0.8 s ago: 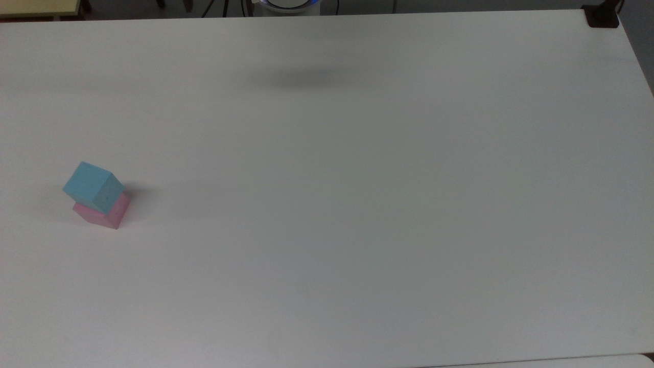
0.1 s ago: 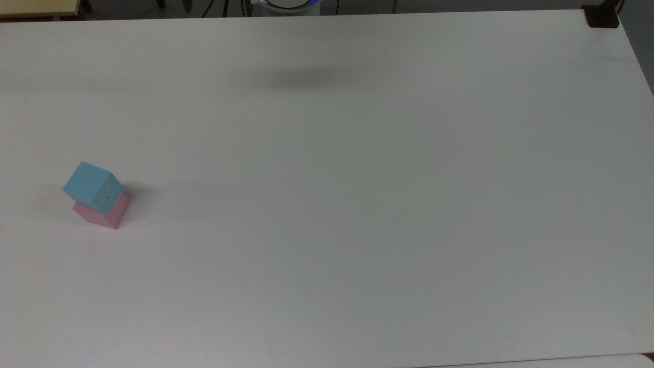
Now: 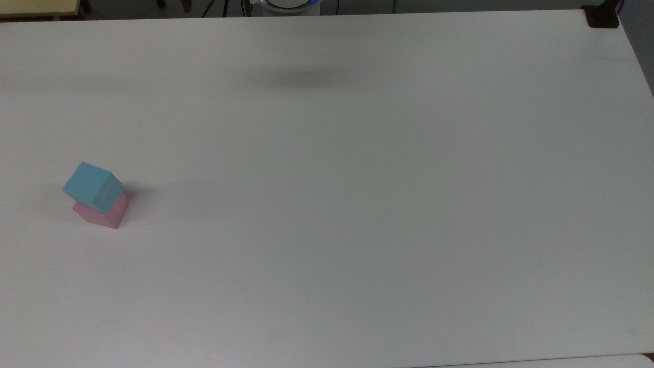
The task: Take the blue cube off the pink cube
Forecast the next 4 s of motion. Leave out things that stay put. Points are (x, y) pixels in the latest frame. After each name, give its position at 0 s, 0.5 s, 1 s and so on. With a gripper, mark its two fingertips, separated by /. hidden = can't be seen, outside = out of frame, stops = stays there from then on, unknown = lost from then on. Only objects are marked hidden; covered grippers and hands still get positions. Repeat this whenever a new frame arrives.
blue cube: (94, 187) (94, 187) (94, 187) (94, 187) (94, 188) (85, 180) (102, 114) (106, 79) (104, 88)
gripper: (190, 12)/(245, 16) (127, 86)/(180, 97) (72, 139)/(119, 156) (73, 170)/(116, 190) (78, 180)/(113, 197) (70, 174)/(98, 187) (109, 115)/(140, 121) (85, 72)/(114, 73) (94, 100)/(121, 99)

